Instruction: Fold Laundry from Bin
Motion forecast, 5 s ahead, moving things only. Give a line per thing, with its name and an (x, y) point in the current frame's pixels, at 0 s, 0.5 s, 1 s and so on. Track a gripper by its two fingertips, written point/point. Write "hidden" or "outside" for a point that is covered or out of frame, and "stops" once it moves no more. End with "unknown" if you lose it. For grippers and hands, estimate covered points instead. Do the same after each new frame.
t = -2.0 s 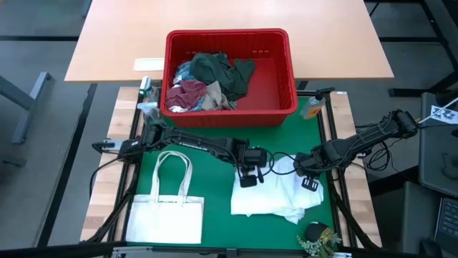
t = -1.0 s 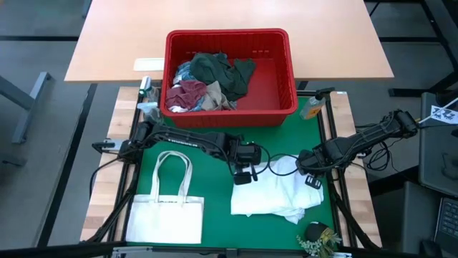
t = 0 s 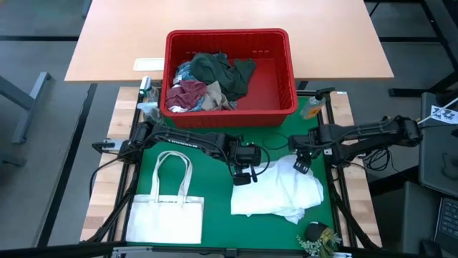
white garment: (276, 188) (276, 189) (278, 190) (279, 190) (279, 190) (279, 190) (277, 189) (267, 187) (261, 186) stops
robot's left gripper: (247, 162)/(247, 163) (241, 164)/(241, 164) (243, 177)/(243, 177) (249, 163)/(249, 163) (239, 156)/(239, 156) (247, 171)/(247, 171) (246, 178)/(246, 178) (228, 170)/(228, 170) (234, 175)/(234, 175) (266, 193)/(266, 198) (284, 199)/(283, 211)
robot's right gripper: (301, 163)/(305, 156) (298, 172)/(300, 168) (308, 173)/(308, 173) (310, 172)/(310, 172) (313, 172)/(313, 172) (313, 172)/(313, 172) (313, 172)/(313, 172) (301, 173)/(301, 173) stops

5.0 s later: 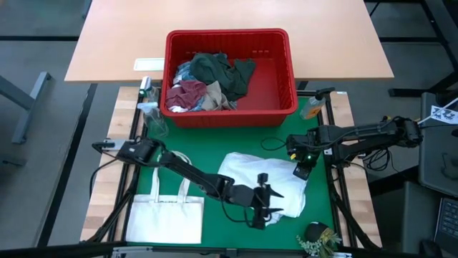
white garment: (261, 186) (261, 186) (261, 186) (261, 186) (264, 186) (269, 188) (271, 190) (270, 192) stops
robot's left gripper: (284, 199)/(283, 211) (290, 208)/(288, 218) (283, 200)/(280, 209) (283, 205)/(283, 206) (289, 204)/(289, 205) (289, 208)/(289, 208) (286, 213)/(286, 213) (282, 220)/(282, 220) (278, 228)/(278, 229) (280, 226)/(279, 233) (277, 207)/(276, 212)
robot's right gripper: (300, 175)/(300, 175) (300, 175)/(300, 175) (300, 175)/(300, 175) (300, 175)/(300, 175) (302, 176)/(302, 176) (308, 179)/(308, 179) (311, 184)/(311, 184) (307, 184)/(307, 184) (305, 180)/(305, 180) (304, 179)/(305, 179) (314, 183)/(318, 180)

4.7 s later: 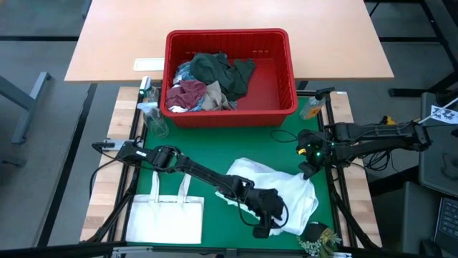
white garment: (270, 194) (269, 195) (268, 196) (265, 197) (263, 195) (262, 185) stops
robot's left gripper: (281, 222)/(280, 229) (263, 192)/(263, 198) (244, 189)/(244, 193) (235, 197)/(234, 201) (239, 198)/(239, 203) (237, 177)/(237, 181) (226, 158)/(227, 162) (230, 157)/(231, 161) (232, 168)/(233, 172) (223, 166)/(223, 166) (227, 165)/(227, 165)
robot's right gripper: (304, 179)/(305, 178) (317, 184)/(321, 182) (289, 184)/(289, 180) (290, 199)/(291, 193) (289, 195)/(289, 189) (281, 171)/(281, 166) (282, 165)/(282, 159) (285, 183)/(285, 176) (285, 193)/(285, 187) (290, 198)/(289, 192) (292, 198)/(292, 192)

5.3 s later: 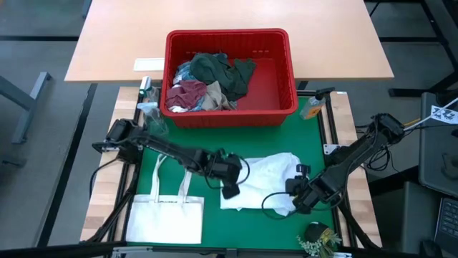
robot's left gripper: (236, 176)/(236, 176) (234, 205)/(234, 205) (227, 205)/(227, 205) (231, 207)/(231, 207) (242, 182)/(242, 182) (232, 175)/(232, 175) (236, 177)/(236, 177) (242, 168)/(242, 168) (238, 162)/(238, 162) (231, 157)/(231, 157) (234, 157)/(234, 157)
robot's right gripper: (292, 193)/(292, 187) (292, 192)/(292, 185) (301, 192)/(301, 186) (307, 187)/(307, 181) (296, 174)/(298, 168) (304, 178)/(306, 172) (310, 176)/(311, 170) (299, 165)/(301, 159) (303, 169)/(304, 164) (307, 172)/(308, 166) (307, 165)/(308, 159)

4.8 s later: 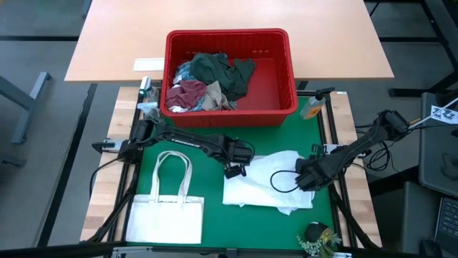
maroon cloth: (186, 94) (186, 94) (186, 94) (186, 94) (186, 94) (186, 94) (186, 94) (186, 94) (186, 94) (187, 94) (206, 93)
robot's left gripper: (228, 156)/(228, 156) (237, 159)/(237, 159) (241, 160)/(241, 160) (243, 160)/(243, 160) (249, 138)/(249, 138) (243, 85)/(246, 91) (213, 57)/(220, 63) (190, 71)/(197, 76) (184, 84)/(190, 89) (195, 86)/(195, 86) (220, 79)/(220, 79)
robot's right gripper: (311, 169)/(312, 163) (303, 162)/(305, 156) (295, 159)/(297, 153) (304, 167)/(305, 161) (296, 166)/(297, 160) (287, 171)/(288, 165) (287, 171)/(288, 165) (287, 170)/(287, 164) (287, 170)/(287, 164) (286, 169)/(287, 163) (283, 162)/(284, 156)

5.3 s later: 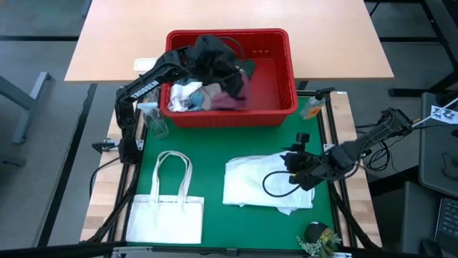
maroon cloth: (230, 92) (249, 112) (262, 138) (261, 184) (257, 203) (250, 215) (260, 206) (266, 192) (266, 189) (266, 190) (266, 193)
robot's left gripper: (244, 75)/(244, 75) (262, 96)/(262, 96) (269, 138)/(269, 138) (272, 174)/(272, 174) (261, 198)/(261, 198) (256, 203)/(256, 203) (272, 184)/(272, 184) (275, 156)/(275, 156) (273, 147)/(277, 154) (272, 147)/(276, 155) (272, 157)/(275, 165)
robot's right gripper: (280, 155)/(282, 148) (289, 135)/(292, 128) (293, 135)/(296, 127) (296, 161)/(295, 153) (296, 163)/(295, 155) (296, 163)/(295, 155) (298, 165)/(298, 157) (301, 164)/(301, 156) (301, 164)/(301, 156) (303, 162)/(304, 155) (299, 166)/(300, 159)

